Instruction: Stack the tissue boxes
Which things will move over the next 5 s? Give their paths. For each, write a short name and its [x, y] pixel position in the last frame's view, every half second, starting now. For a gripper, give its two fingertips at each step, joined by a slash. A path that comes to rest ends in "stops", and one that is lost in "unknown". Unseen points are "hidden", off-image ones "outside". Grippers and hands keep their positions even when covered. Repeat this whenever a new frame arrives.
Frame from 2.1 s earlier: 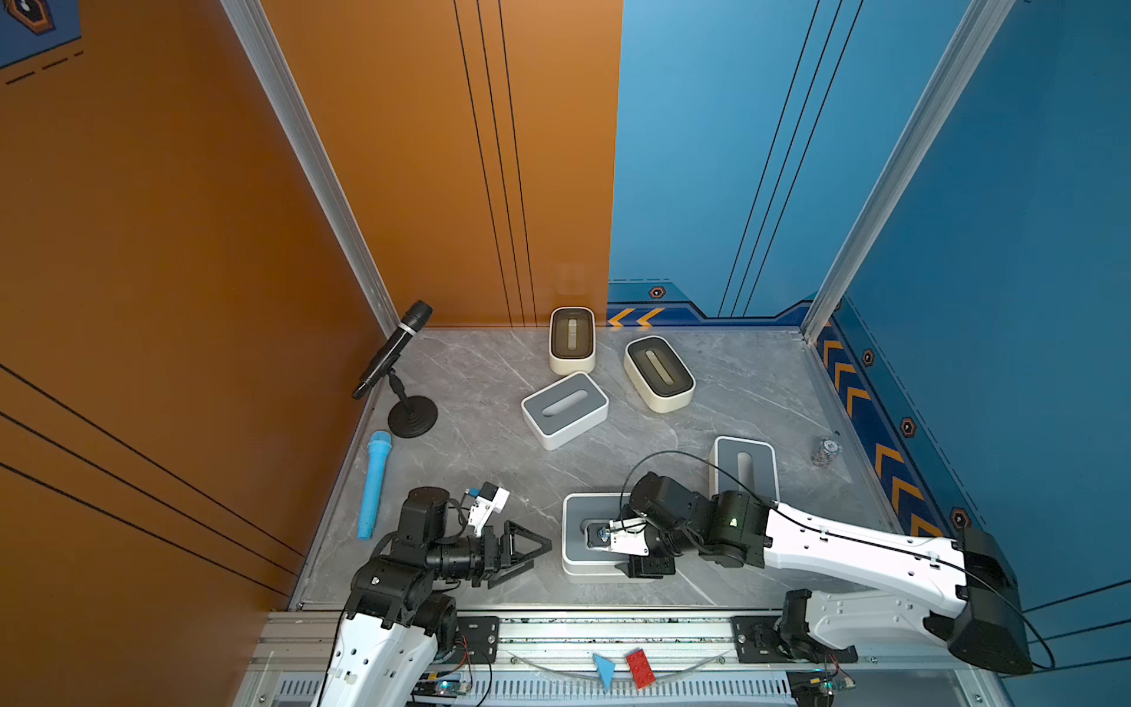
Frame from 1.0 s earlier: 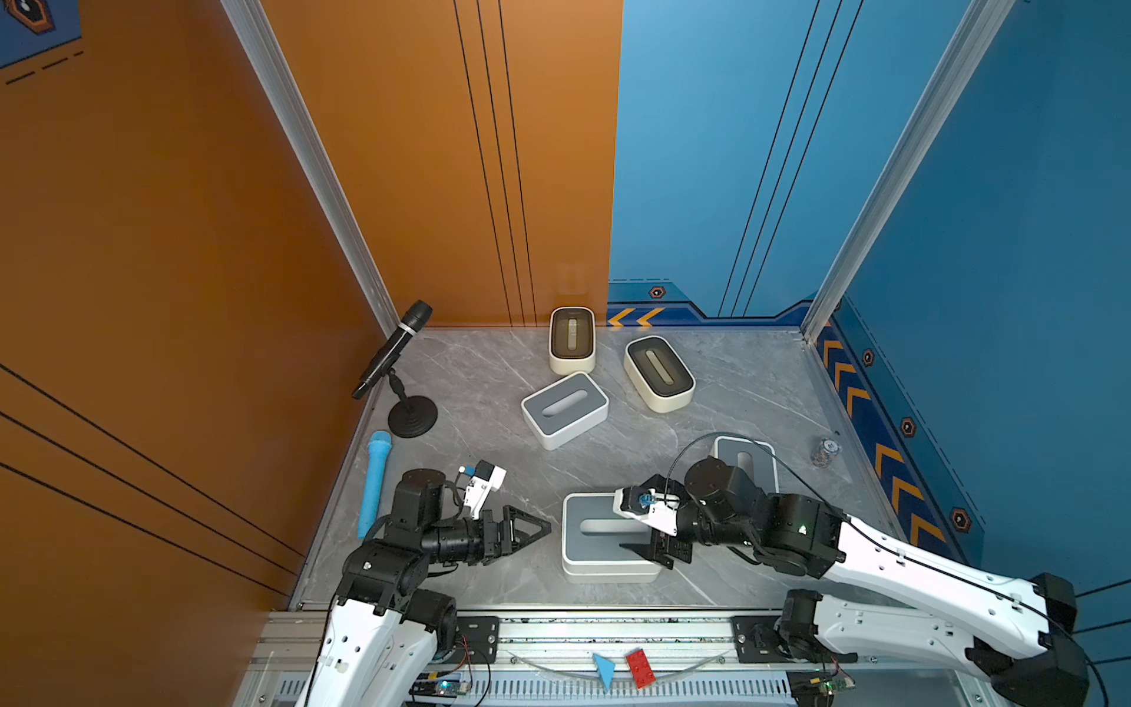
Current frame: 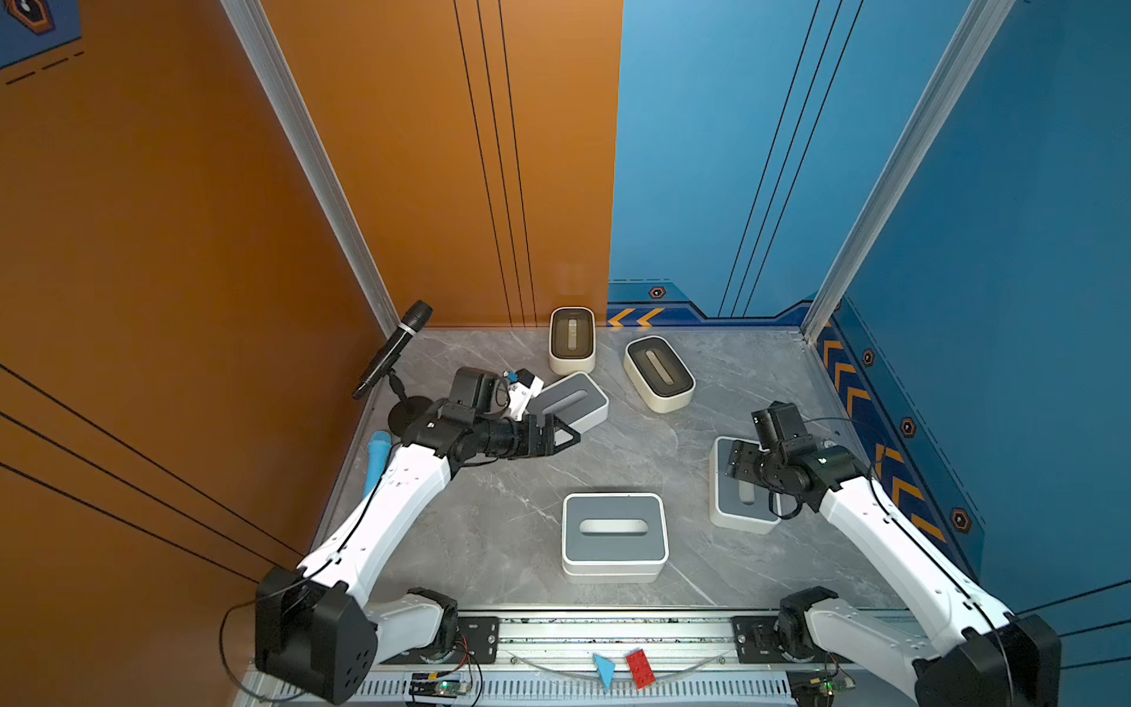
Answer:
white tissue box with gray lid: [744, 483] [744, 483] [742, 484] [742, 484] [742, 484] [741, 484] [738, 480] [734, 472] [732, 459] [704, 451] [669, 444]
robot's left gripper: [549, 442]/[579, 438] [595, 411]/[622, 418] [596, 415]/[622, 423] [596, 416]/[622, 423] [598, 417]/[624, 425] [600, 419]/[626, 427] [601, 419]/[626, 427] [600, 417]/[626, 425] [569, 441]/[596, 444] [524, 483]/[551, 481] [514, 509]/[541, 500]
robot's right gripper: [731, 460]/[771, 471] [728, 468]/[765, 476] [716, 471]/[750, 476] [712, 468]/[744, 472] [712, 470]/[742, 473] [710, 470]/[737, 473] [709, 471]/[732, 473] [702, 460]/[724, 459] [706, 453]/[728, 448] [683, 446]/[703, 435] [651, 448]/[667, 431]

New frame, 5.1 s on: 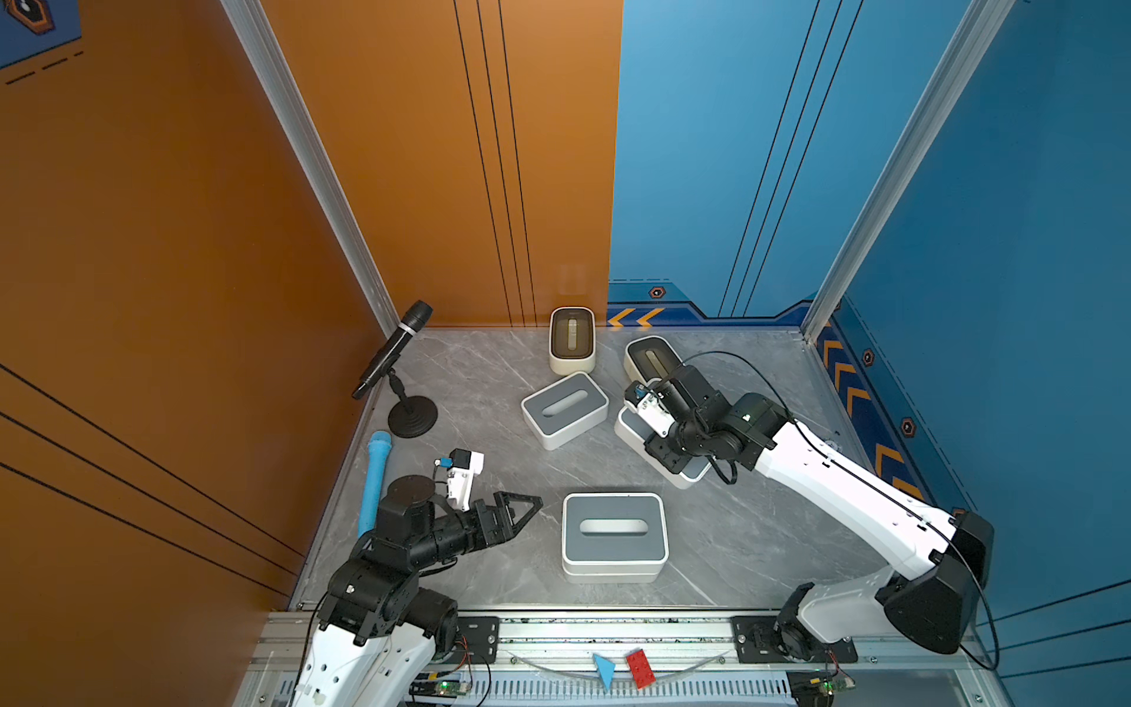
white tissue box with gray lid: [664, 444] [644, 444] [633, 458] [625, 478] [622, 487] [628, 494] [637, 501] [629, 509] [622, 514] stops
robot's left gripper: [514, 512]/[541, 502] [514, 519]/[539, 505] [516, 524]/[539, 511] [520, 530]/[541, 515] [525, 531]/[544, 512] [534, 525]/[552, 513] [535, 534]/[552, 523] [536, 540]/[552, 528] stops
robot's right gripper: [649, 450]/[664, 432] [631, 468]/[643, 445] [620, 482]/[629, 457] [616, 510]/[621, 483] [608, 512]/[615, 486] [631, 528]/[635, 499] [632, 534]/[633, 504] [624, 546]/[623, 516] [619, 548]/[618, 518] stops

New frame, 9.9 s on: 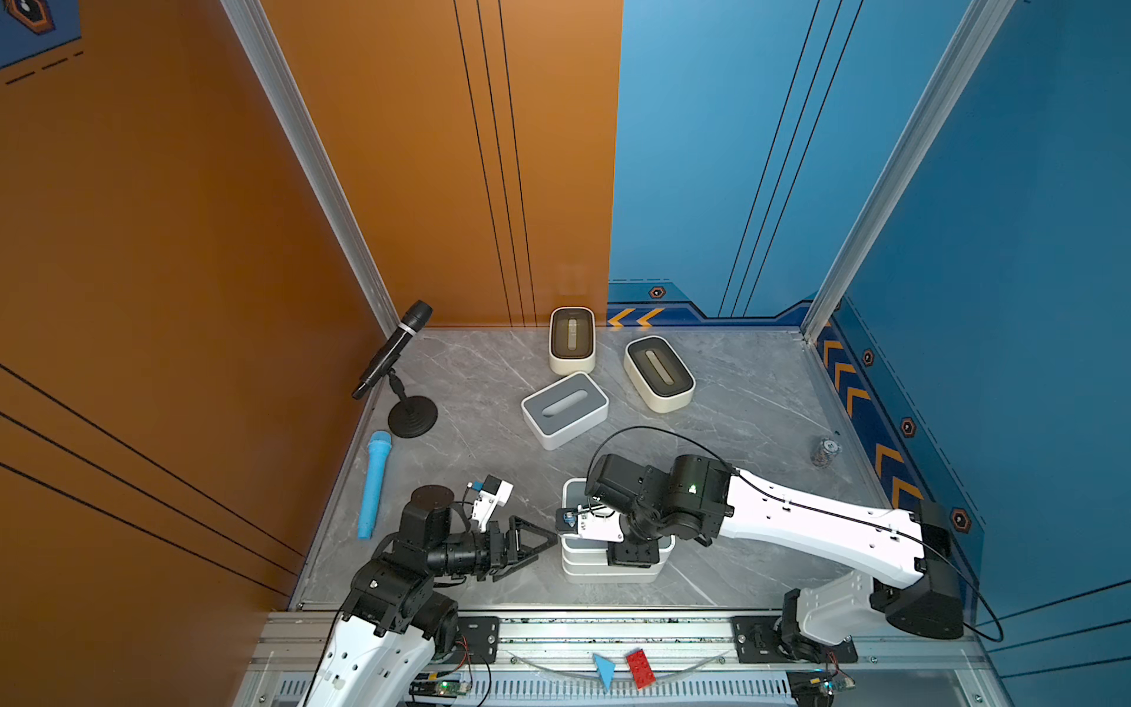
robot's left gripper: [538, 554]/[556, 539] [538, 555]/[556, 540] [538, 555]/[556, 540] [538, 555]/[557, 540] [538, 550]/[557, 537] [513, 463]/[548, 465] [522, 405]/[550, 417] [557, 394]/[572, 412] [566, 401]/[580, 419] stops
robot's right gripper: [611, 559]/[610, 520] [611, 560]/[610, 519] [611, 560]/[609, 517] [611, 564]/[610, 512] [611, 554]/[613, 500] [654, 445]/[694, 423] [652, 419]/[688, 432] [623, 411]/[657, 429] [616, 407]/[649, 426] stops

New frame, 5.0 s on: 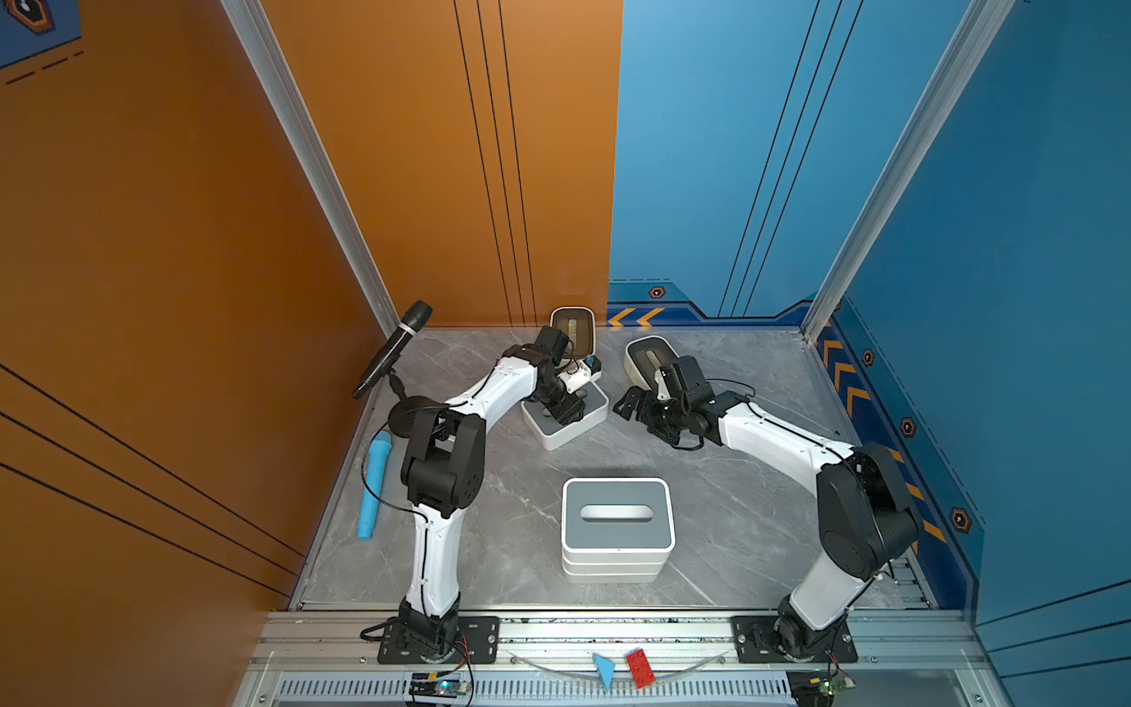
white tissue box with gray lid: [565, 410] [565, 410] [565, 410] [565, 410] [565, 410] [561, 407] [549, 398] [540, 399] [560, 416] [582, 429] [592, 447]
robot's left gripper: [566, 400]/[580, 418] [565, 395]/[582, 411] [568, 398]/[584, 417] [566, 406]/[582, 424] [566, 410]/[580, 426] [567, 411]/[578, 424] [550, 394]/[565, 406] [538, 397]/[555, 410] [564, 420]/[579, 438] [581, 434]/[593, 456] [589, 456]/[598, 480]
robot's right gripper: [615, 408]/[648, 427] [610, 411]/[643, 429] [606, 409]/[640, 426] [604, 410]/[637, 427] [603, 410]/[636, 428] [602, 411]/[636, 428] [617, 406]/[649, 424] [647, 402]/[676, 422] [663, 427]/[690, 446] [676, 446]/[700, 464] [679, 466]/[701, 480]

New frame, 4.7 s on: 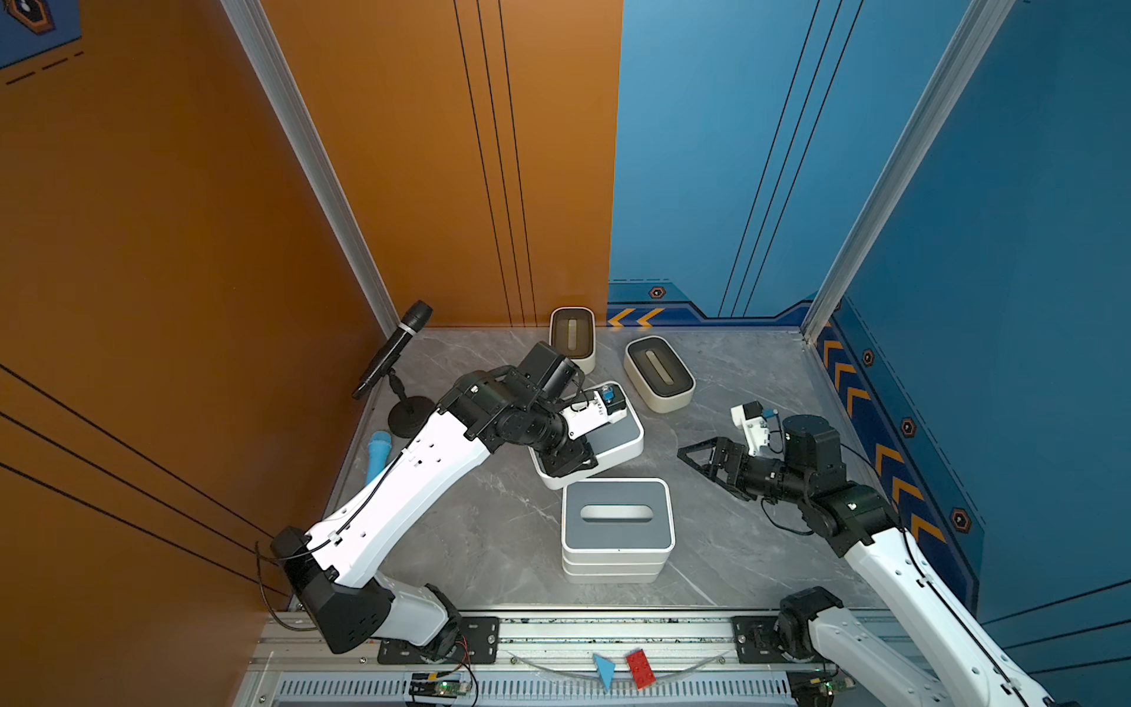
white tissue box with gray lid: [587, 435] [597, 458] [606, 475] [610, 483] [614, 491] [616, 494] [617, 497] [618, 502] stops
robot's left gripper: [584, 441]/[594, 464] [594, 465]/[601, 491] [602, 483]/[607, 510] [608, 492]/[611, 521] [612, 498]/[614, 528] [613, 502]/[616, 532] [615, 507]/[618, 537] stops
robot's right gripper: [679, 453]/[702, 469] [681, 470]/[700, 483] [685, 485]/[703, 496] [689, 494]/[705, 503] [692, 501]/[706, 508] stops

